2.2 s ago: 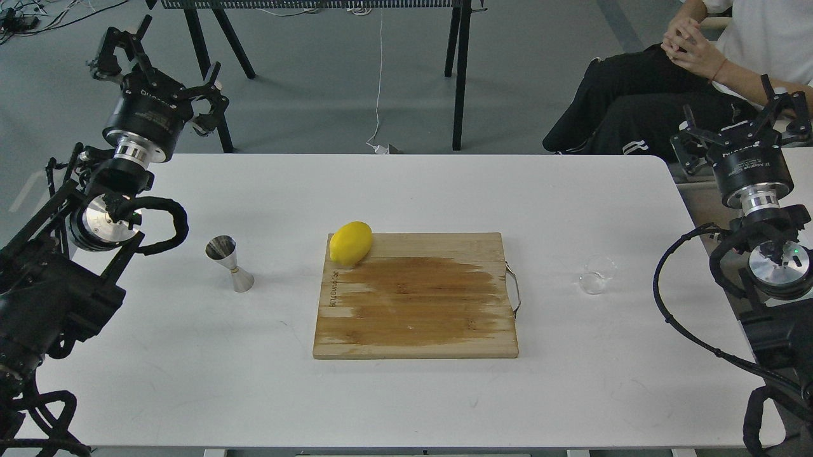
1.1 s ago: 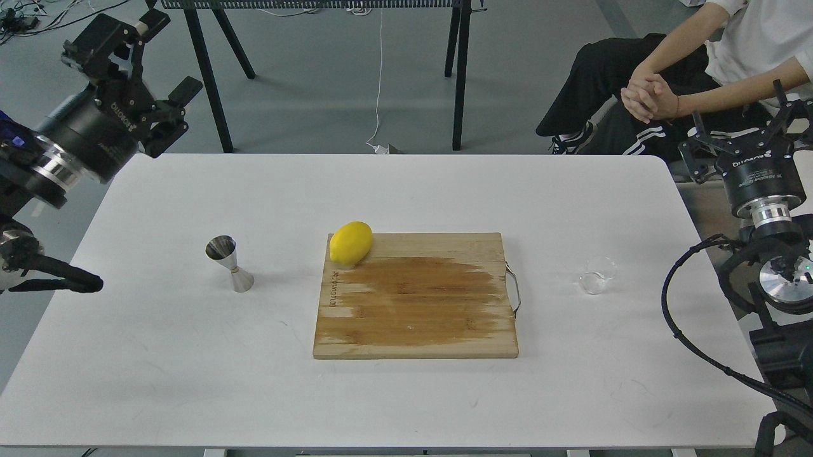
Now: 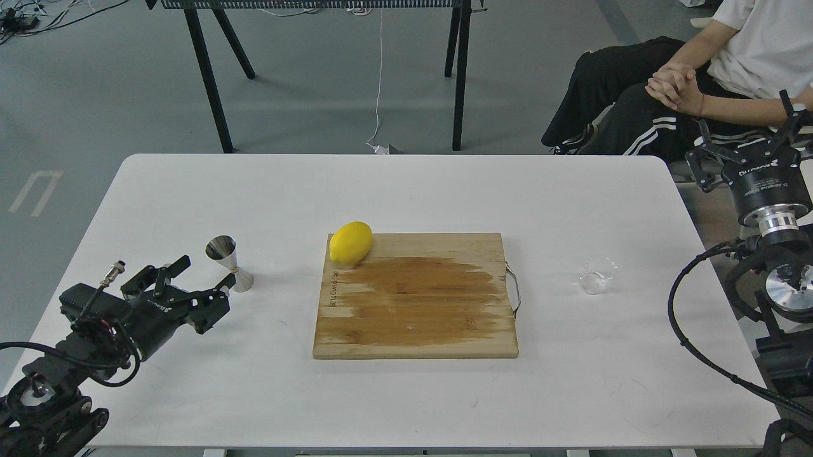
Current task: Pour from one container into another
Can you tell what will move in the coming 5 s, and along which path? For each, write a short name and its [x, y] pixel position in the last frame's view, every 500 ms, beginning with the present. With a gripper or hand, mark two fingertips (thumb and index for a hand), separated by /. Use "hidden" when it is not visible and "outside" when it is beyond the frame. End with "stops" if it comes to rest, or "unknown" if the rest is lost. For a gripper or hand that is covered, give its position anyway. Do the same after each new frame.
steel jigger: [230, 263] [230, 263] [233, 258] [264, 221] [355, 209] [408, 244] [407, 265] stops
human hand on the left: [668, 71]/[653, 90] [668, 71]/[653, 90] [668, 70]/[653, 89] [668, 70]/[653, 89] [668, 70]/[652, 89] [667, 70]/[652, 89] [668, 70]/[653, 89] [668, 70]/[653, 89] [667, 65]/[653, 87] [666, 84]/[660, 109] [676, 150]/[681, 167]
human hand on the right: [681, 70]/[654, 77] [681, 69]/[653, 77] [681, 69]/[653, 76] [681, 69]/[653, 76] [680, 68]/[652, 76] [680, 68]/[652, 76] [681, 69]/[653, 76] [681, 69]/[653, 76] [673, 64]/[650, 76] [657, 53]/[644, 75] outside
robot's left gripper: [235, 279]/[195, 261] [258, 274]/[226, 262] [244, 260]/[237, 257] [274, 216]/[268, 214] [391, 195]/[387, 192] [414, 260]/[409, 256] [423, 268]/[413, 260] [428, 278]/[401, 258] [389, 289]/[358, 266] [362, 292]/[330, 263] [286, 116]/[274, 140]
robot's right gripper: [783, 93]/[708, 120] [788, 94]/[712, 119] [786, 98]/[711, 124] [786, 97]/[711, 123] outside/[738, 124] outside/[745, 131] outside/[748, 130] outside/[748, 134] outside/[750, 135] outside outside/[787, 203]

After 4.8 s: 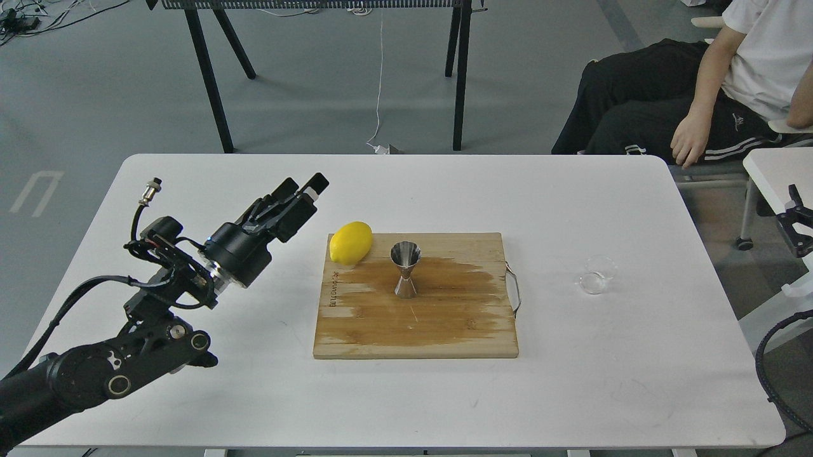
small clear glass beaker: [596, 275] [596, 275] [596, 275] [596, 275] [596, 275] [596, 275] [596, 274] [597, 271] [567, 232] [506, 209] [457, 201]
human hand on the left: [673, 147]/[677, 164] [683, 155]/[691, 174] stops
robot's left gripper: [322, 173]/[294, 177] [158, 46]/[206, 92] [129, 56]/[187, 97] [131, 61]/[188, 102] [131, 59]/[188, 100] [133, 59]/[189, 101] [135, 60]/[191, 102] [134, 56]/[190, 98] stops
robot's right gripper: outside/[799, 188] [806, 213]/[734, 218] [687, 280]/[631, 283] [648, 287]/[598, 294] [637, 280]/[590, 290] [616, 274]/[578, 284] [609, 268]/[587, 274] [602, 269]/[586, 273] [576, 223]/[559, 230] [505, 199]/[490, 213] [466, 184]/[455, 201]

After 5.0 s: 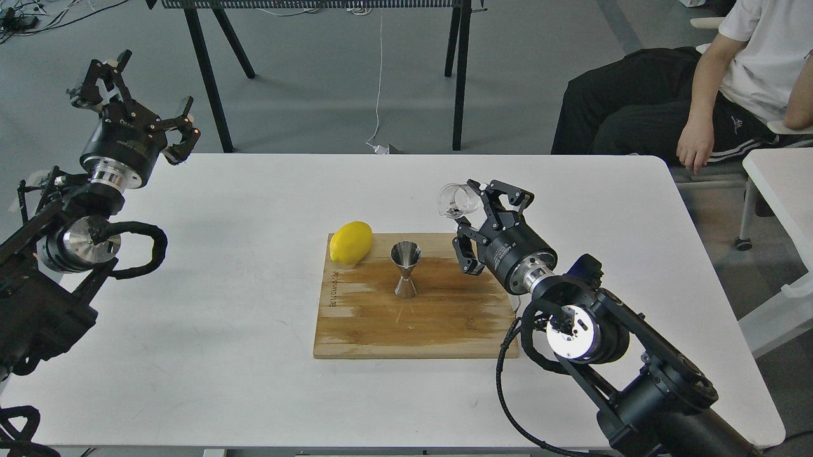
small clear glass beaker: [459, 201] [431, 212] [420, 214] [416, 217] [414, 220] [418, 222] [417, 223] [415, 223] [408, 221] [403, 217] [423, 208]
robot's right gripper: [467, 184]/[457, 201] [439, 194]/[434, 211] [428, 194]/[425, 210] [425, 196]/[423, 212] [423, 200]/[422, 215] [429, 202]/[430, 217] [425, 206]/[426, 220] [424, 202]/[426, 215] [414, 197]/[418, 209] [404, 198]/[410, 208] [426, 184]/[428, 198]

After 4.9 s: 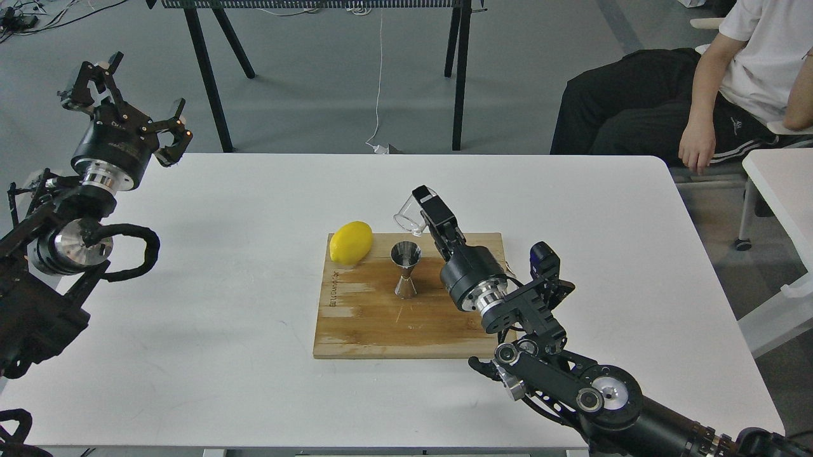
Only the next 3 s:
small clear glass beaker: [414, 212] [491, 180] [568, 202] [598, 243] [602, 249] stops
robot's left gripper: [121, 57]/[178, 100] [123, 56]/[179, 98] [96, 36]/[158, 79] [94, 34]/[156, 78] stops
robot's right gripper: [422, 189]/[425, 202] [505, 166]/[493, 182] [586, 203]/[567, 211] [607, 246]/[588, 250] [614, 249]/[587, 254] [626, 258]/[579, 268] [666, 224]/[610, 240]

